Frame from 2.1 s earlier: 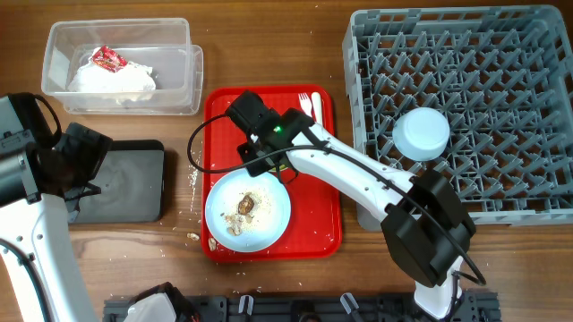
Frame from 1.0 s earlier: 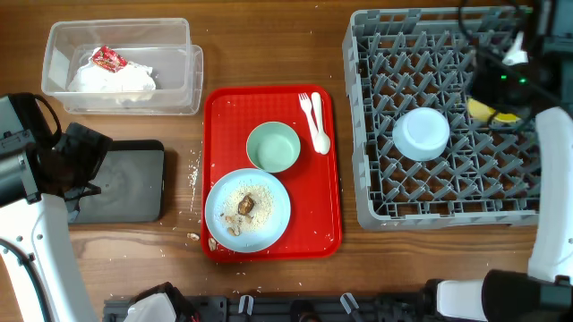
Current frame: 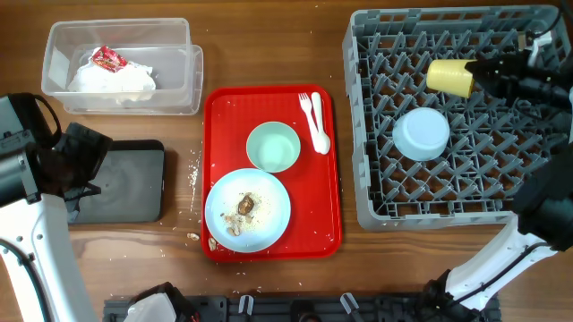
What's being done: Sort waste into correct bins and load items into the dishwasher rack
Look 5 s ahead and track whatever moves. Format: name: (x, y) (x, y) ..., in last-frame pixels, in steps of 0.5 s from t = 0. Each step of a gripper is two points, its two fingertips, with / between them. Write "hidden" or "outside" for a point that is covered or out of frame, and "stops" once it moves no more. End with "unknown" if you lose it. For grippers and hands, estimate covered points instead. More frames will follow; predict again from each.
yellow cup: (451, 78) (442, 90) (446, 101) (459, 115) (459, 115) (462, 124) stops
robot's right gripper: (467, 66)/(467, 66) (460, 79)/(460, 79) (467, 93)/(467, 93) (507, 87)/(510, 93) (465, 69)/(470, 72) (474, 115)/(475, 115) (428, 97)/(432, 98) (243, 119)/(283, 102) (228, 133)/(270, 120) (227, 147)/(269, 135) (237, 154)/(257, 149)

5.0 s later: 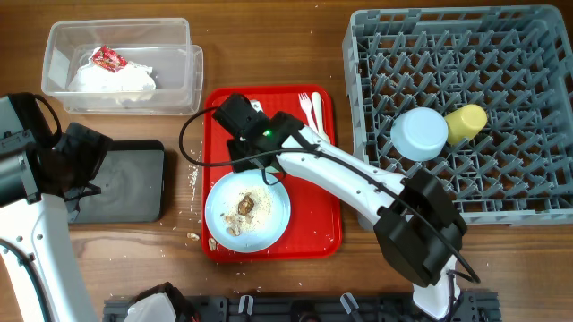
green bowl: (273, 147) (273, 147) (273, 147) (273, 147) (307, 128) (419, 128) (424, 145) (404, 165) (411, 173) (405, 160) (400, 153)
robot's right gripper: (236, 158)/(259, 152) (238, 151)/(256, 148) (243, 154)/(256, 152) (249, 156)/(253, 156) (278, 124)/(279, 124) (423, 106)/(423, 106) (404, 136)/(404, 137) (398, 148)/(398, 148) (401, 153)/(402, 154) (408, 146)/(408, 146) (405, 138)/(405, 138)

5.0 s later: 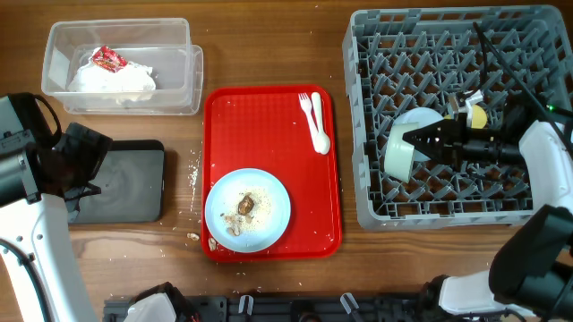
green bowl: (400, 153) (408, 159) (422, 167) (429, 182) stops
robot's right gripper: (404, 138)/(405, 138) (419, 150)/(420, 152) (446, 160)/(451, 168) (455, 157)/(464, 165) (444, 123)/(445, 124) (425, 113)/(426, 113) (418, 112)/(418, 113) (348, 108)/(364, 111) (269, 160)/(302, 151) (267, 173)/(312, 162) (385, 119)/(436, 131)

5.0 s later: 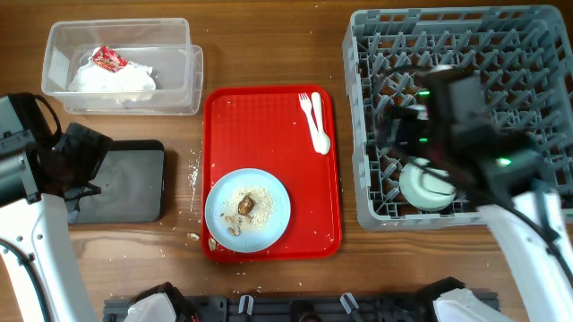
robot's left gripper: (75, 195)/(100, 146) (75, 195)/(100, 146) (75, 194)/(99, 145) (134, 184)/(158, 140) (214, 182)/(259, 164) (250, 181)/(297, 173) (293, 188)/(340, 192) (268, 205)/(317, 198) (286, 203)/(330, 197) (277, 209)/(304, 203) (282, 205)/(302, 200)
robot's right gripper: (385, 119)/(436, 131) (491, 122)/(536, 158) (501, 122)/(543, 159) stops

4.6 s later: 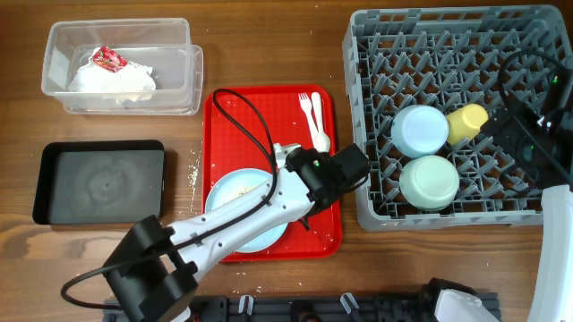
light blue plate: (248, 210) (248, 210) (248, 210) (248, 210) (249, 213) (247, 218) (231, 213) (219, 194) (158, 171) (143, 154) (107, 144)
rice and food scraps: (246, 210) (246, 210) (246, 210) (246, 210) (248, 215) (247, 222) (228, 218) (210, 206) (149, 187) (141, 178) (109, 170)
robot's left gripper: (280, 205)/(304, 199) (284, 205)/(304, 199) (281, 196)/(300, 188) (278, 203)/(296, 195) (283, 206)/(297, 201) (285, 207)/(285, 207) (272, 201)/(272, 201) (259, 181)/(259, 181) (191, 149)/(191, 149) (172, 124)/(173, 124) (135, 111)/(135, 111)

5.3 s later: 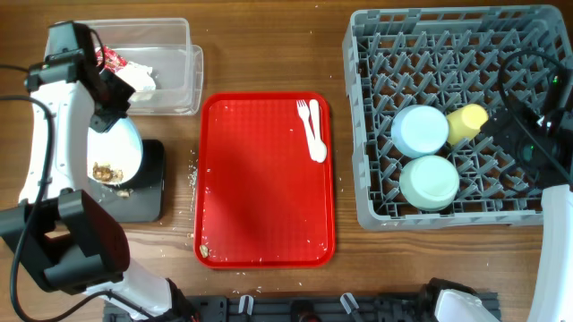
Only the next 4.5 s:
light blue plate: (100, 143) (91, 146) (84, 144) (80, 144) (109, 151) (138, 158) (215, 174) (270, 184) stops
rice and food scraps: (105, 168) (107, 187) (102, 195) stops
robot's left gripper: (121, 111)/(121, 111) (87, 112)/(87, 111) (68, 114)/(68, 114) (56, 118)/(56, 118) (65, 127)/(65, 127) (125, 131)/(125, 131) (268, 151)/(268, 151) (304, 173)/(311, 172) (213, 144)/(233, 131) (92, 177)/(114, 128)
robot's right gripper: (500, 122)/(543, 159) (500, 122)/(543, 159) (500, 122)/(543, 159) (500, 122)/(543, 159) (500, 122)/(543, 159) (500, 122)/(543, 159) (500, 122)/(543, 159) (500, 122)/(543, 159) (500, 122)/(543, 159) (420, 81)/(445, 113)

